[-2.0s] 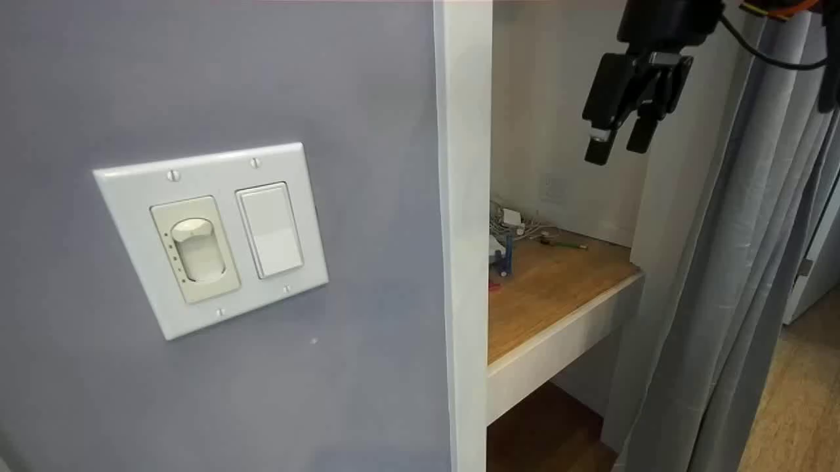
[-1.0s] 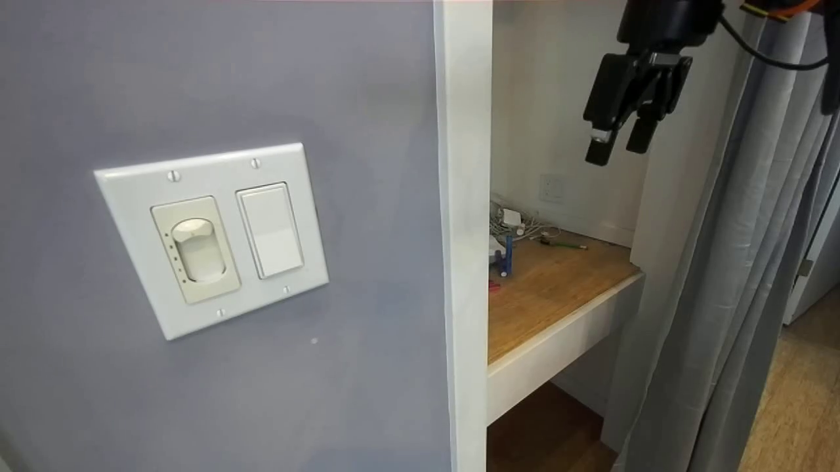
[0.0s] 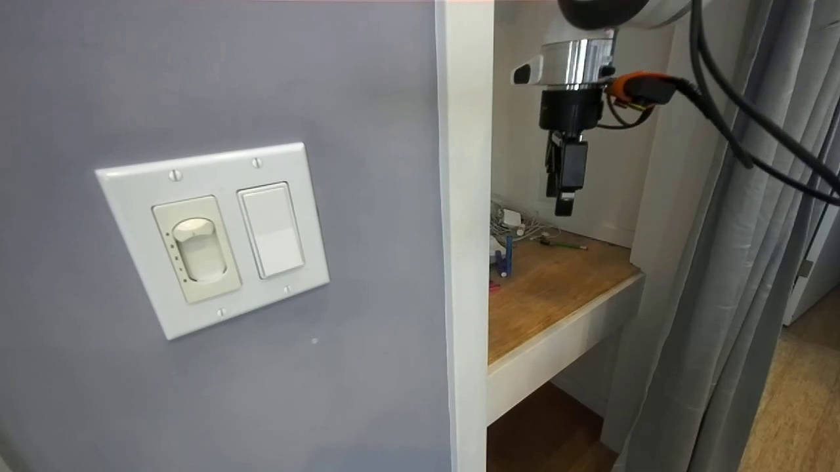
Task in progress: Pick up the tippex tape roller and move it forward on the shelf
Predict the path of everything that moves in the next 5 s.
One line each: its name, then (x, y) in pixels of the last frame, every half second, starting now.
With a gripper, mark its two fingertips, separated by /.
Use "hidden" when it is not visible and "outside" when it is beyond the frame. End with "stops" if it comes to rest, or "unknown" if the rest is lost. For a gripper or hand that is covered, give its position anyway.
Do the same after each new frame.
gripper: (554, 194)/(563, 212) (536, 225)/(554, 245) (530, 227)/(555, 246) (511, 253)/(544, 272) (482, 278)/(519, 297) (479, 277)/(516, 295) (476, 279)/(511, 296) (470, 290)/(505, 305) (461, 296)/(496, 309) (455, 301)/(489, 313) (452, 303)/(486, 314)

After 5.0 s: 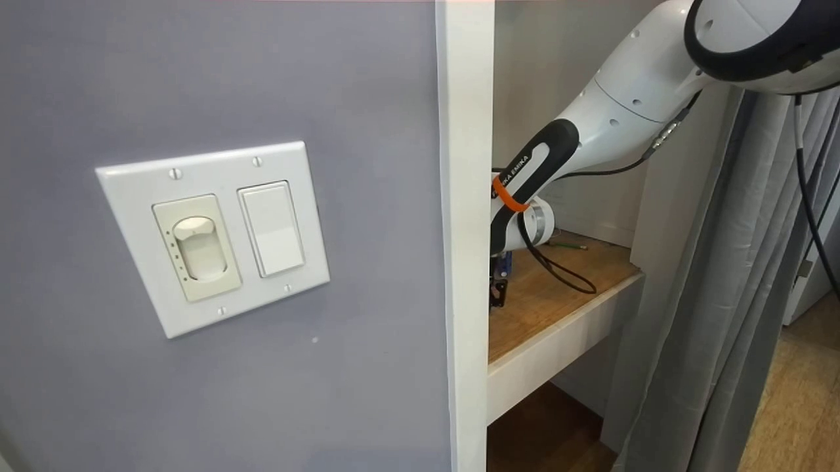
gripper: (452, 303)/(486, 314) (455, 309)/(481, 318) (454, 309)/(474, 316) (444, 265)/(462, 274) (442, 239)/(459, 250) (442, 237)/(459, 247) (447, 235)/(460, 245) (449, 243)/(458, 254) (454, 250)/(462, 261) (457, 256)/(465, 267) (453, 251)/(466, 267)

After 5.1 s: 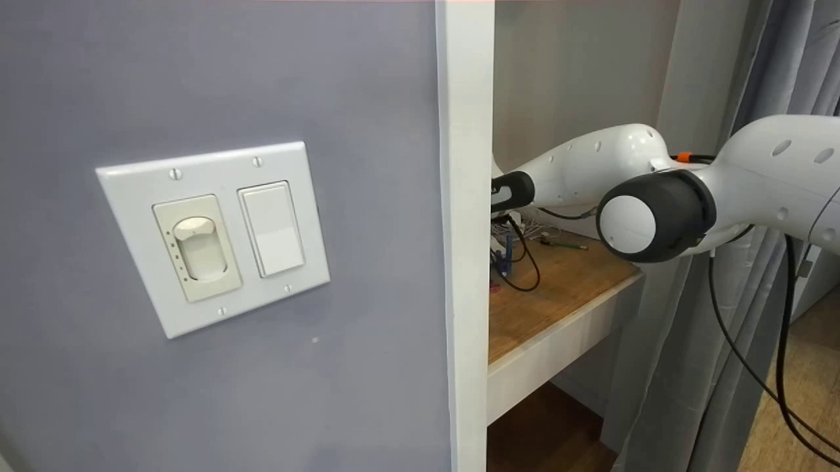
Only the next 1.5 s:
gripper: (452, 248)/(465, 266) (464, 248)/(480, 261) (464, 238)/(484, 248) (459, 236)/(480, 250)

